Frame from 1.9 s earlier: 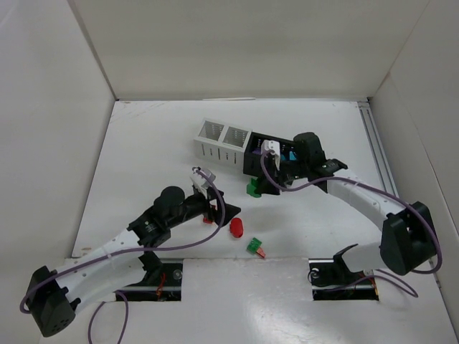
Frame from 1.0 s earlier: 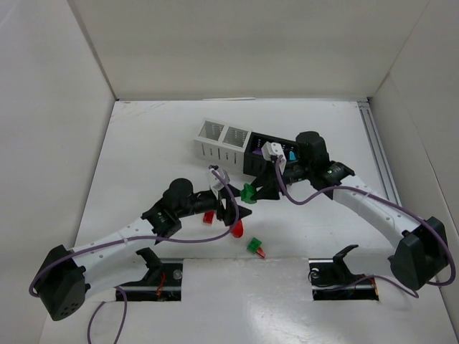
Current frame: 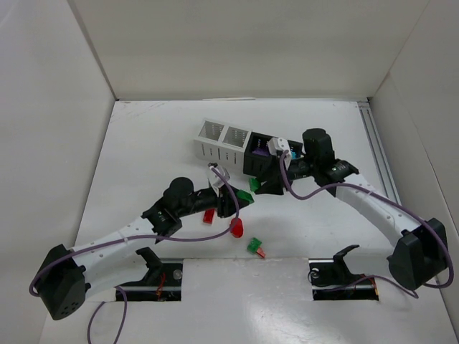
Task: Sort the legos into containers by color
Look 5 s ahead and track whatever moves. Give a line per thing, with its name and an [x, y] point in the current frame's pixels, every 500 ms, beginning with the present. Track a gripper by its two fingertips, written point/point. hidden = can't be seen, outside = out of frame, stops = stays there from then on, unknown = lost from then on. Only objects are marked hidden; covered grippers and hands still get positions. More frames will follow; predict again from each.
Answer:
green lego brick: [255, 184] [275, 160] [291, 155] [292, 155] [292, 156] [257, 146] [233, 131] hidden [237, 143] stops
left gripper: [249, 204]/[242, 192] [228, 163]/[219, 149] [236, 143]/[232, 126] [236, 143]/[234, 125] [242, 145]/[240, 119] [225, 152]/[218, 130] [212, 182]/[195, 161] [210, 183]/[192, 162] [209, 185]/[192, 163] stops
right gripper: [256, 192]/[258, 178] [279, 166]/[278, 153] [293, 161]/[295, 149] [294, 162]/[296, 150] [294, 162]/[296, 150] [259, 152]/[260, 141] [234, 137]/[236, 126] [226, 142]/[237, 118] [241, 235]/[238, 190] [235, 259]/[248, 232] [240, 252]/[254, 238]

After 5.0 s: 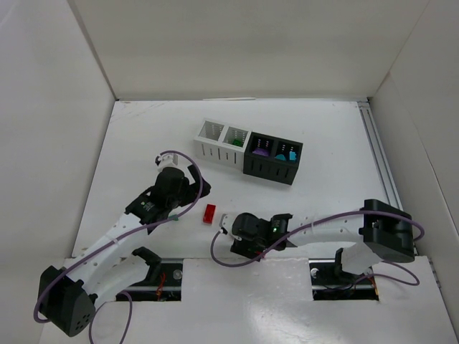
small green wedge lego: [174, 218] [174, 218] [174, 218] [174, 218] [174, 218] [174, 218] [174, 218] [174, 218] [178, 210] [181, 203] hidden
left gripper: [210, 188]/[192, 166] [210, 188]/[192, 166] [210, 190]/[191, 167] [204, 192]/[185, 169] [195, 192]/[173, 191] [189, 193]/[164, 225] [187, 197]/[164, 226] [184, 205]/[166, 227] [182, 204]/[173, 216] [197, 179]/[190, 183] [230, 134]/[225, 124]
right gripper: [240, 252]/[255, 239] [247, 249]/[256, 239] [233, 226]/[241, 217] [232, 176]/[238, 166] [232, 141]/[239, 131] [233, 141]/[241, 125] [241, 144]/[253, 109] [250, 148]/[269, 110] [262, 151]/[283, 112] [285, 161]/[305, 119] [313, 179]/[332, 128]

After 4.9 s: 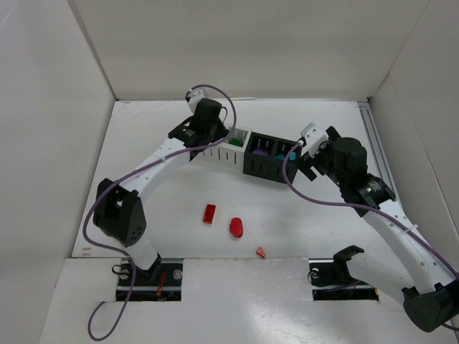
left gripper: [228, 135]/[223, 127] [241, 131]/[234, 110] [227, 189]/[219, 162] [222, 203]/[209, 193] [219, 207]/[204, 211] [221, 135]/[208, 135] [222, 134]/[203, 132] [215, 144]/[204, 116] [198, 172]/[178, 145] [197, 176]/[176, 149] [195, 187]/[172, 164]
right gripper: [313, 179]/[331, 128] [316, 180]/[334, 129] [315, 186]/[331, 133] [314, 187]/[329, 134] [313, 188]/[328, 135] [311, 191]/[323, 138] [293, 204]/[297, 156] [262, 231]/[251, 181] [237, 241]/[223, 217] [236, 227]/[224, 209] [225, 167]/[210, 149]

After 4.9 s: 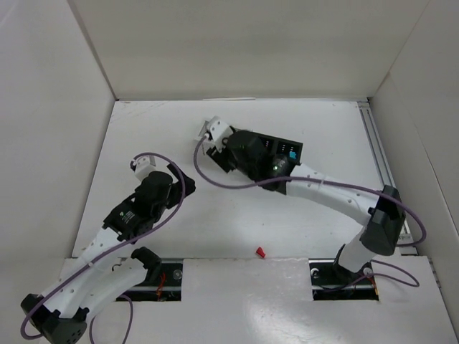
left gripper: [194, 186]/[171, 163] [198, 190]/[177, 167] [214, 204]/[199, 179] [237, 225]/[233, 196] [259, 250]/[263, 232] [259, 256]/[265, 248] [258, 255]/[264, 250] [243, 176]/[242, 168] [221, 135]/[216, 130] [217, 132]/[212, 114] [208, 145]/[196, 117]
right gripper: [227, 171]/[212, 151] [217, 151]/[202, 135] [238, 153]/[236, 128] [280, 170]/[298, 125] [314, 184]/[347, 139] [322, 189]/[357, 146] [323, 191]/[358, 147] [326, 191]/[362, 148] [328, 192]/[361, 150] [329, 194]/[363, 151] [330, 194]/[366, 153]

